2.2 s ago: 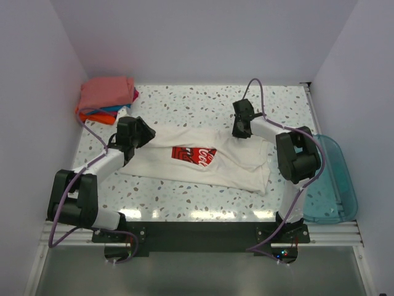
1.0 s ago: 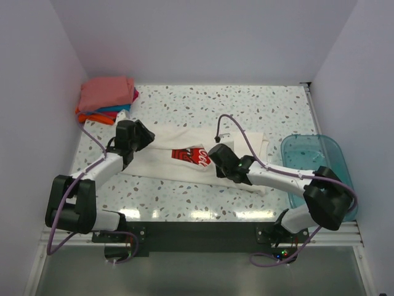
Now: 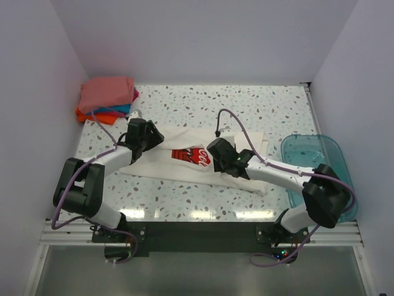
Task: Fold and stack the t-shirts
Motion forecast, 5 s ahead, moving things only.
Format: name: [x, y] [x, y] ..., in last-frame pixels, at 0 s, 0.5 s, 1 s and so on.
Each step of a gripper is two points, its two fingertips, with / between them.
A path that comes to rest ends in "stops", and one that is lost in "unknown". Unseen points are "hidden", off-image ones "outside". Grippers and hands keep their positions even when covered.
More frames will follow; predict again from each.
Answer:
white t-shirt with red logo: [201, 157] [201, 157] [201, 157] [201, 157] [201, 158] [201, 156] [196, 151] [197, 150] [197, 150] [204, 150] [211, 151]
robot's left gripper: [153, 142]/[163, 137] [153, 142]/[163, 137] [153, 143]/[163, 137] [153, 140]/[163, 135] [153, 138]/[161, 134] [151, 146]/[156, 144] [163, 170]/[170, 167] [170, 151]/[179, 151] [178, 177]/[179, 178] [199, 189]/[199, 189] [216, 180]/[227, 185]
robot's right gripper: [219, 164]/[227, 162] [217, 171]/[225, 170] [221, 172]/[221, 172] [225, 178]/[225, 178] [224, 166]/[235, 166] [231, 151]/[239, 152] [214, 114]/[226, 114] [223, 110]/[240, 110] [232, 129]/[235, 129] [227, 116]/[233, 116] [218, 105]/[234, 106]

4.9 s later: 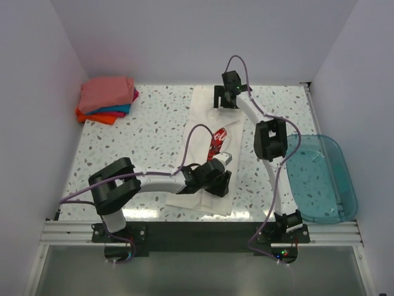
white t-shirt with red logo: [211, 151] [211, 151] [211, 151] [211, 151] [211, 153] [214, 142] [216, 132] [217, 127] stops
robot's left gripper: [218, 186]/[227, 191] [187, 167]/[199, 168] [162, 193]/[172, 192] [165, 197]/[173, 196] [175, 202]/[175, 202] [191, 173]/[191, 173] [189, 142]/[189, 142] [192, 121]/[192, 121] [184, 118]/[193, 115] [207, 133]/[207, 133] [199, 150]/[199, 150]
robot's right gripper: [218, 107]/[233, 107] [228, 123]/[245, 126] [228, 197]/[240, 199] [219, 209]/[228, 211] [229, 214]/[229, 214] [232, 184]/[232, 184] [241, 150]/[241, 150] [243, 129]/[243, 129] [240, 119]/[253, 124] [223, 136]/[226, 137] [221, 120]/[225, 120]

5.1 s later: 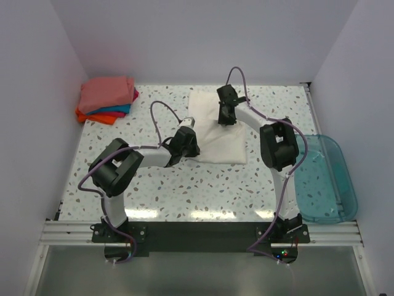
white t-shirt with red logo: [217, 128] [216, 136] [216, 136] [216, 136] [217, 136] [217, 136] [217, 136] [217, 136] [217, 137] stops
robot's left gripper: [199, 150]/[199, 150] [195, 161]/[197, 161] [199, 142]/[202, 142] [189, 133]/[191, 132] [189, 134]/[192, 134] [185, 121]/[192, 121] [199, 156]/[199, 156] [193, 164]/[193, 164] [187, 167]/[191, 168] [180, 166]/[190, 166] [183, 176]/[190, 174]
robot's right gripper: [222, 123]/[226, 124] [223, 128]/[232, 128] [232, 122]/[242, 124] [232, 138]/[242, 140] [234, 136]/[246, 139] [242, 129]/[253, 132] [238, 135]/[242, 136] [227, 160]/[232, 160] [234, 170]/[238, 171] [240, 175]/[251, 179] [242, 176]/[251, 180]

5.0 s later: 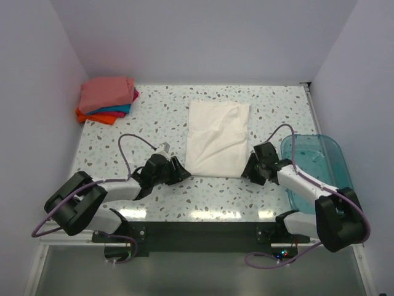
white t-shirt with red logo: [217, 139] [216, 143] [213, 150] [213, 151] [215, 144] [216, 139] [216, 139] [216, 138] [212, 133] [195, 119] [162, 97]
robot's left gripper: [183, 176]/[190, 174] [189, 172]/[189, 172] [181, 169]/[181, 169] [177, 169]/[177, 169] [187, 123]/[187, 123] [177, 114]/[189, 109] [175, 129]/[190, 126] [182, 137]/[196, 136] [195, 134]/[196, 134] [175, 101]/[175, 101] [147, 83]/[147, 83]
robot's right gripper: [242, 176]/[250, 180] [245, 177]/[245, 177] [242, 177]/[242, 177] [245, 174]/[245, 174] [249, 133]/[249, 133] [245, 116]/[256, 120] [237, 149]/[239, 149] [238, 152]/[239, 153] [237, 146]/[239, 146] [231, 124]/[238, 126] [217, 118]/[224, 120]

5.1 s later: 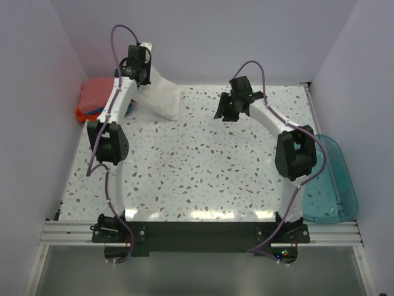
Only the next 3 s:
white t-shirt with red logo: [158, 94] [142, 81] [134, 69] [120, 73] [108, 87] stops
robot's left gripper: [144, 80]/[144, 80] [131, 69]/[131, 69] [130, 58]/[130, 58] [96, 58]/[96, 58] [85, 82]/[100, 73] [109, 75]/[126, 66] [174, 133]/[192, 133]
robot's right gripper: [215, 118]/[222, 120] [206, 115]/[213, 117] [206, 117]/[213, 118] [206, 117]/[213, 118] [209, 127]/[216, 128] [213, 126]/[221, 127] [227, 130]/[236, 131]

